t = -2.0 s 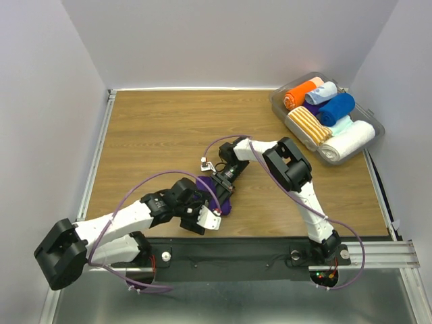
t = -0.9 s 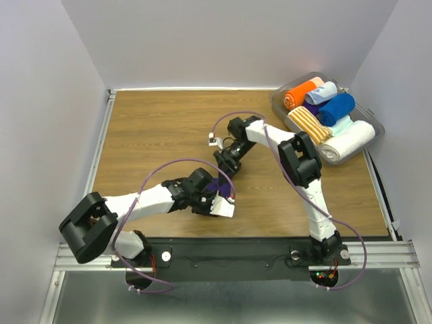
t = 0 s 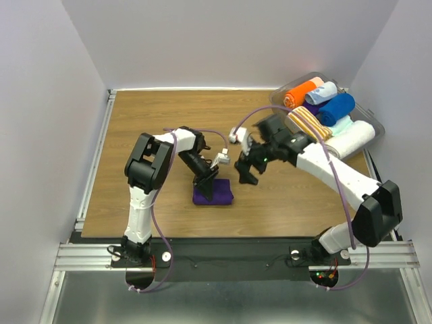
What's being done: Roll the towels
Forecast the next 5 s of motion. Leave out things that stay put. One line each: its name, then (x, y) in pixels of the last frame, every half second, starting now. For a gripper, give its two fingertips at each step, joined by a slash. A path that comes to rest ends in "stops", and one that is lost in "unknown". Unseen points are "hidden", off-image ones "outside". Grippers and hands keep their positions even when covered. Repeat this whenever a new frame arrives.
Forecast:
purple towel: (213, 192) (212, 192) (210, 196) (208, 199) (206, 201) (203, 202) (204, 201) (205, 201) (207, 199) (210, 196) (211, 193)
robot's left gripper: (212, 196)/(212, 200) (212, 196)/(212, 198) (208, 192)/(208, 195) (199, 174)/(200, 178) (167, 144)/(172, 158) (169, 173)/(172, 196) (191, 192)/(185, 214) (204, 193)/(198, 213) (205, 197)/(202, 205) (209, 196)/(207, 204) (210, 193)/(210, 198)
robot's right gripper: (239, 181)/(246, 162) (223, 204)/(224, 184) (216, 196)/(216, 195) (215, 198)/(214, 195) (213, 211)/(213, 208) (212, 208)/(212, 207) (212, 206)/(213, 206) (213, 206)/(213, 206) (215, 204)/(216, 204) (243, 159)/(249, 152) (239, 179)/(244, 164)

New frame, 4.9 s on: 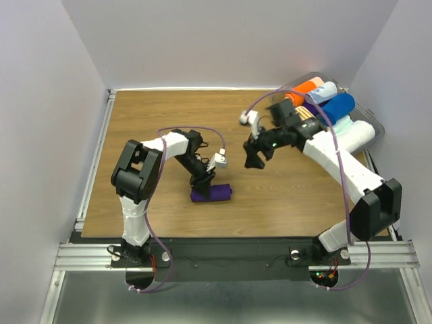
purple towel: (211, 193) (210, 193) (209, 195) (207, 196) (210, 197) (229, 160) (298, 108) (351, 99) (358, 117) (356, 118) (353, 116)
robot's left gripper: (210, 193)/(210, 198) (210, 194)/(209, 197) (208, 196)/(208, 199) (207, 197)/(207, 199) (194, 174)/(195, 181) (172, 127)/(181, 145) (168, 106)/(186, 123) (172, 116)/(189, 130) (173, 119)/(190, 132) (174, 124)/(191, 137) (174, 125)/(191, 137)
robot's right gripper: (245, 166)/(251, 152) (221, 199)/(223, 180) (217, 205)/(217, 185) (213, 199)/(213, 192) (215, 202)/(216, 195) (229, 185)/(233, 180) (303, 103)/(308, 105) (352, 102)/(357, 107) (358, 120)/(364, 125) (356, 119)/(362, 124) (348, 116)/(353, 121)

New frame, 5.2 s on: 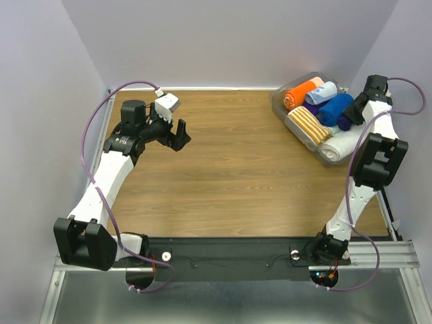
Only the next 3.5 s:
robot's left gripper: (173, 126)/(190, 138) (174, 129)/(191, 140) (174, 129)/(191, 140) (175, 131)/(191, 142) (173, 132)/(190, 142) (170, 125)/(188, 135) (157, 131)/(177, 139) (154, 157)/(174, 164)
robot's right gripper: (346, 117)/(352, 122) (344, 121)/(348, 126) (343, 121)/(347, 126) (343, 122)/(347, 128) (342, 116)/(356, 132) (349, 110)/(366, 125) (297, 110)/(318, 112) (269, 172)/(288, 166)

